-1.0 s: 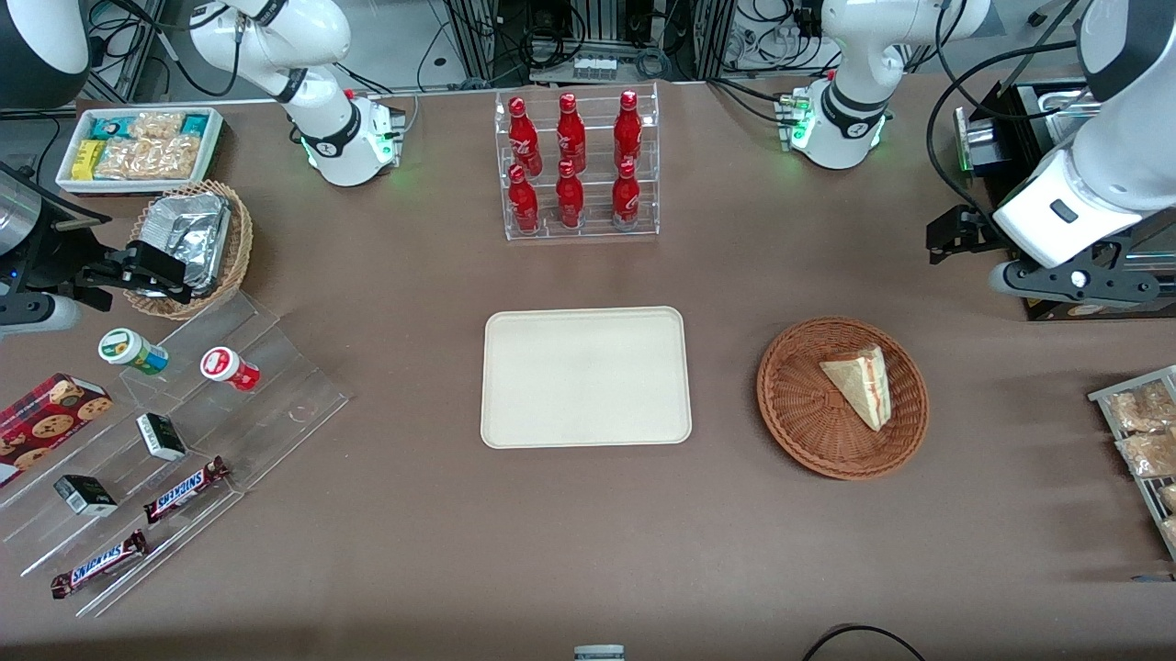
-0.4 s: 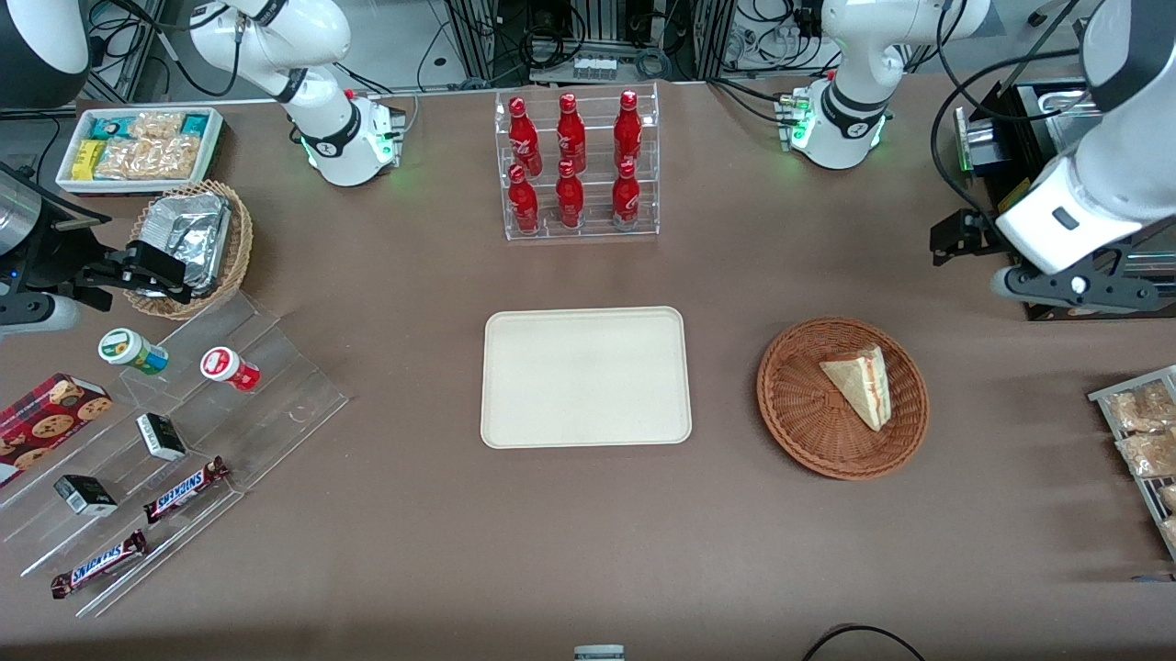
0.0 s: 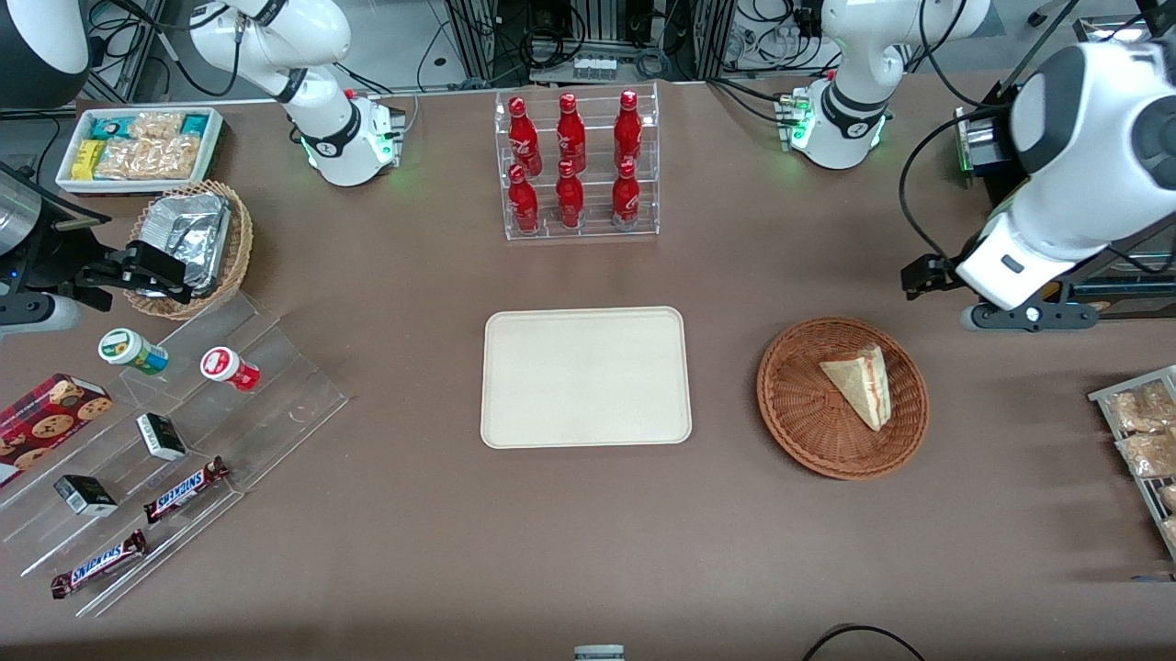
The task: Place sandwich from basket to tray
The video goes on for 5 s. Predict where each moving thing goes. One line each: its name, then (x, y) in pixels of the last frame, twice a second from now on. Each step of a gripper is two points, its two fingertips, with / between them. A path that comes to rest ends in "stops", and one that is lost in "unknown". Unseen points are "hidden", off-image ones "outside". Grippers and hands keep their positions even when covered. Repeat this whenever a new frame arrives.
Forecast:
triangular sandwich: (862, 384) (862, 384) (862, 384) (864, 382) (869, 378) (874, 375) (876, 368) (835, 360) (766, 357) (715, 357) (671, 359)
gripper: (911, 294)/(978, 293) (880, 319)/(935, 303) (860, 345)/(908, 327) (847, 365)/(892, 348) (869, 364)/(884, 357) (878, 357)/(886, 354) (884, 340)/(890, 338) (848, 333)/(855, 332) (773, 322)/(780, 323) (699, 321)/(706, 320) (652, 327)/(658, 327)

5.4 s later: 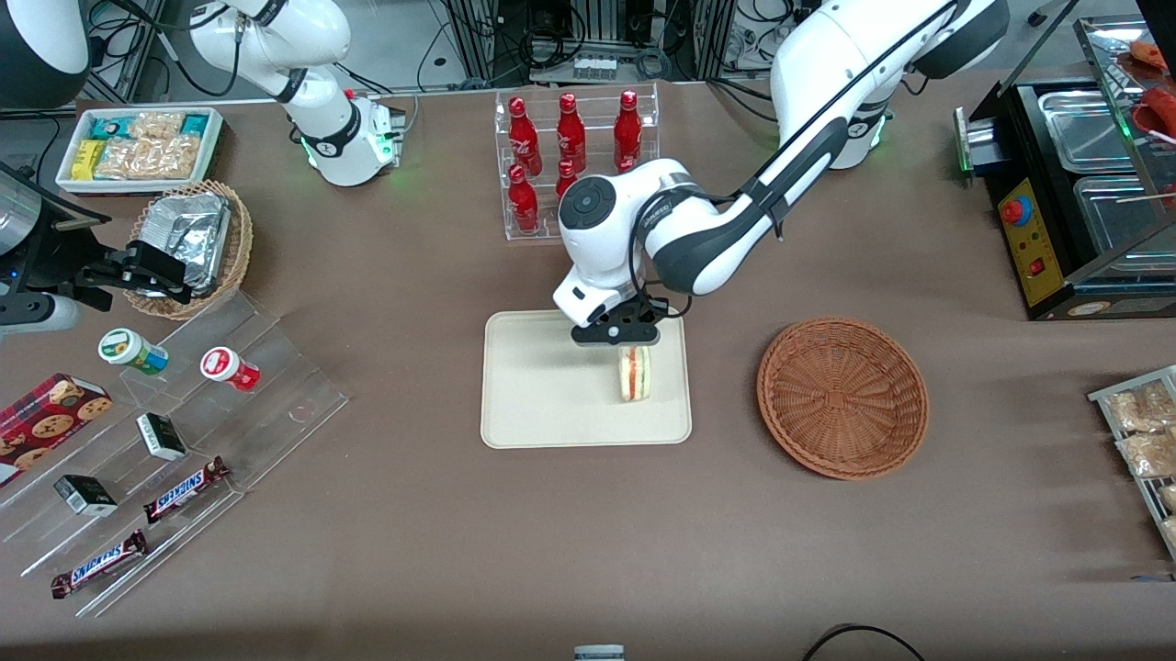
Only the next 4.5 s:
gripper: (633, 332)/(639, 332) (634, 337)/(639, 337) (631, 344)/(637, 344) (615, 347)/(646, 347) (611, 351)/(661, 346) (617, 350)/(671, 338) (655, 350)/(714, 329) (789, 326)/(860, 316) (887, 300)/(963, 289) (951, 276)/(1030, 261)

